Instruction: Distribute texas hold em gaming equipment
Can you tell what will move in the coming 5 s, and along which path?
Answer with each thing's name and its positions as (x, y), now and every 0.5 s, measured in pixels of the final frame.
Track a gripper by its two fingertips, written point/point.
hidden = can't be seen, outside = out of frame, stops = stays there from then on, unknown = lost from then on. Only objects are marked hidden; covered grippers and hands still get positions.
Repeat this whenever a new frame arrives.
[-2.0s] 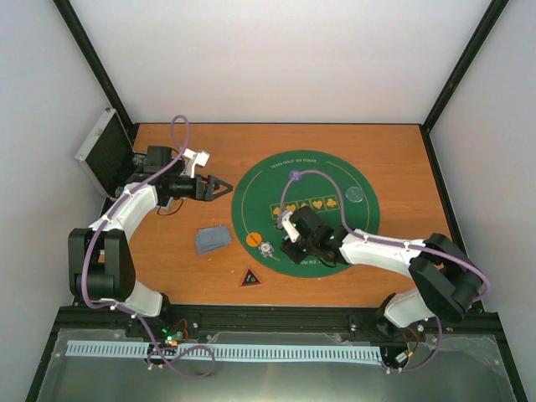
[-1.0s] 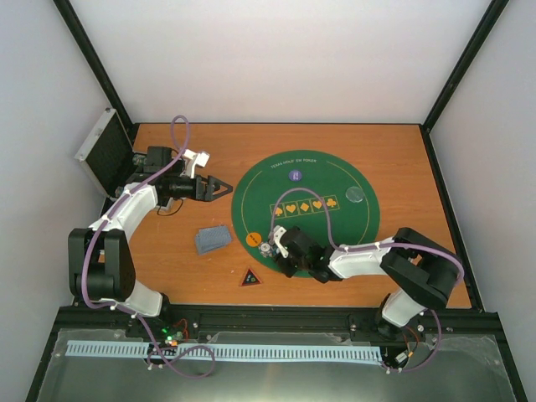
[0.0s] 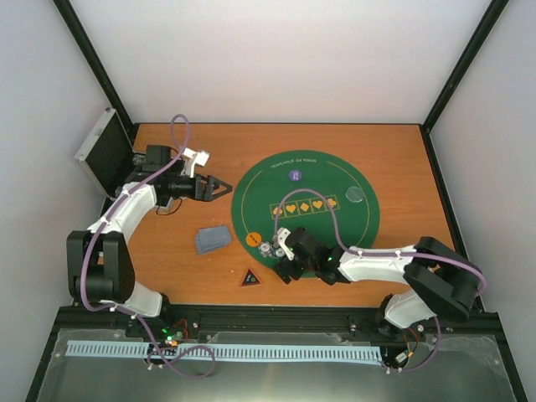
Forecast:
robot's left gripper: (218, 186)/(231, 189) (200, 170)/(219, 179) (123, 185)/(137, 188) (119, 191)/(131, 193) (120, 190)/(132, 192) (126, 189)/(138, 191) (124, 189)/(136, 191) (126, 195)/(135, 196) (132, 180)/(136, 181) (218, 168)/(220, 169) (231, 177)/(232, 177)
robot's right gripper: (273, 267)/(292, 244) (265, 241)/(284, 211) (269, 240)/(289, 210) (268, 240)/(287, 211) (268, 241)/(287, 211) (268, 241)/(287, 212) (270, 241)/(289, 211) (271, 242)/(290, 212) (271, 238)/(291, 208) (255, 205)/(268, 171) (229, 191)/(232, 166)

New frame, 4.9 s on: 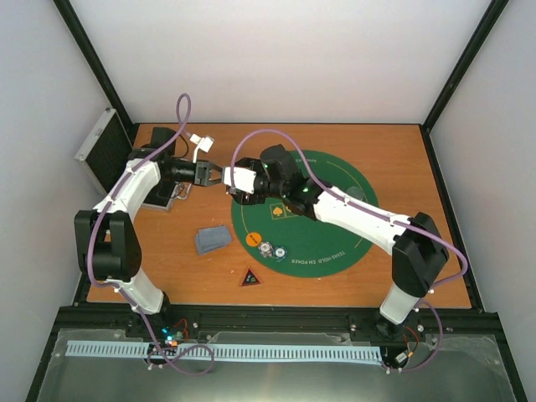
robot's left gripper: (231, 177)/(232, 177) (232, 178)/(232, 178) (232, 178)/(232, 178) (231, 179)/(233, 178) (221, 174)/(228, 175) (214, 170)/(225, 173) (214, 170)/(225, 173) (214, 170)/(225, 173) (208, 169)/(223, 177) (205, 208)/(217, 231) (209, 214)/(215, 240)
robot's right gripper: (229, 191)/(232, 166) (226, 183)/(228, 169) (226, 183)/(228, 169) (230, 182)/(232, 168) (266, 178)/(271, 166) (313, 179)/(320, 173) (312, 174)/(319, 168) (311, 175)/(322, 166) (302, 175)/(321, 160) (279, 169)/(298, 146) (279, 206)/(297, 180)

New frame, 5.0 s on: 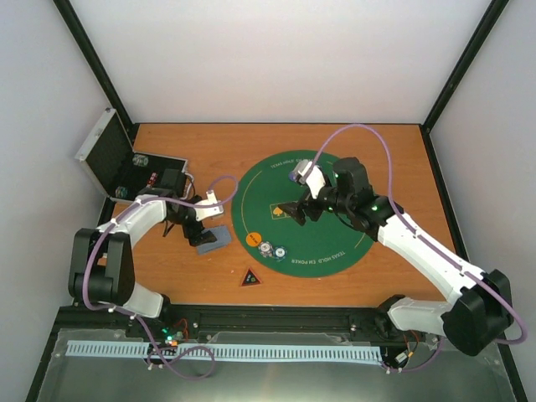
robot's left gripper: (209, 214)/(215, 240) (211, 221)/(217, 247) (213, 217)/(218, 244) (211, 223)/(217, 249) (212, 224)/(217, 249) (211, 227)/(216, 252) (210, 227)/(215, 252) (211, 230)/(215, 247) (212, 229)/(215, 253) (214, 232)/(216, 248) (214, 229)/(215, 245)
robot's right gripper: (279, 206)/(297, 180) (284, 211)/(302, 185) (285, 212)/(303, 186) (285, 213)/(303, 186) (285, 214)/(304, 188) (287, 216)/(305, 189) (288, 217)/(306, 190) (289, 216)/(307, 189) (290, 214)/(310, 188) (301, 197)/(329, 174) (270, 204)/(292, 196)

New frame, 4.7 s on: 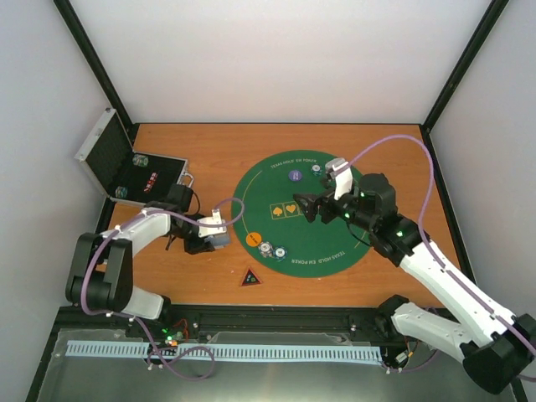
deck of blue-backed cards: (216, 238) (221, 228) (223, 224) stops
blue-backed playing card: (216, 236) (221, 227) (223, 222) (223, 221) (224, 219) (224, 219) (225, 219) (226, 220) stops
robot's left gripper: (211, 234)/(213, 250) (215, 223)/(216, 240) (215, 220)/(216, 237) stops
robot's right gripper: (294, 195)/(320, 180) (247, 217)/(267, 211) (219, 223)/(237, 217) (221, 225)/(240, 219) (230, 222)/(250, 215) (218, 223)/(236, 216) (228, 221)/(247, 214) (232, 218)/(242, 214) (238, 217)/(239, 217) (241, 216)/(242, 216) (236, 213)/(237, 213)

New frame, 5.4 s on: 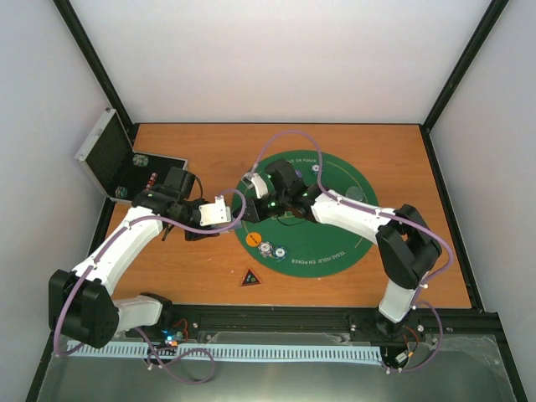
blue-backed playing card: (229, 220) (230, 220) (230, 220) (231, 220) (232, 220) (235, 219) (240, 211) hidden hidden hidden hidden
robot's right gripper: (233, 216)/(236, 215) (234, 220)/(240, 217) (240, 218)/(245, 216) (232, 219)/(241, 215) (236, 218)/(238, 217) (240, 215)/(240, 215) (245, 208)/(245, 208) (259, 192)/(259, 192) (289, 179)/(290, 179) (274, 192)/(274, 191) (262, 218)/(262, 217)

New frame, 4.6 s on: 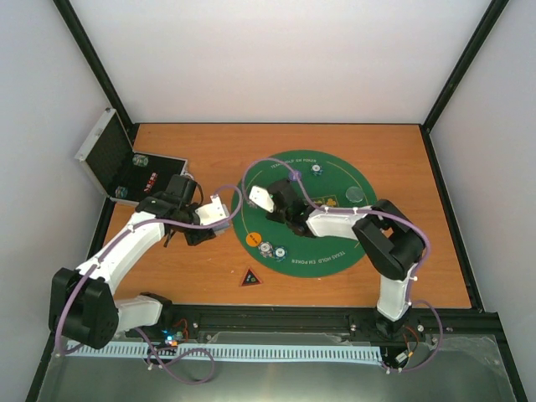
robot's right gripper: (270, 197)/(271, 196) (261, 218)/(261, 218) (256, 222)/(256, 221) (253, 219)/(253, 219) (252, 227)/(255, 220) (247, 214)/(265, 190) (224, 209)/(239, 195) (217, 221)/(230, 209) (221, 222)/(235, 210) (227, 220)/(241, 208) (231, 216)/(237, 211)

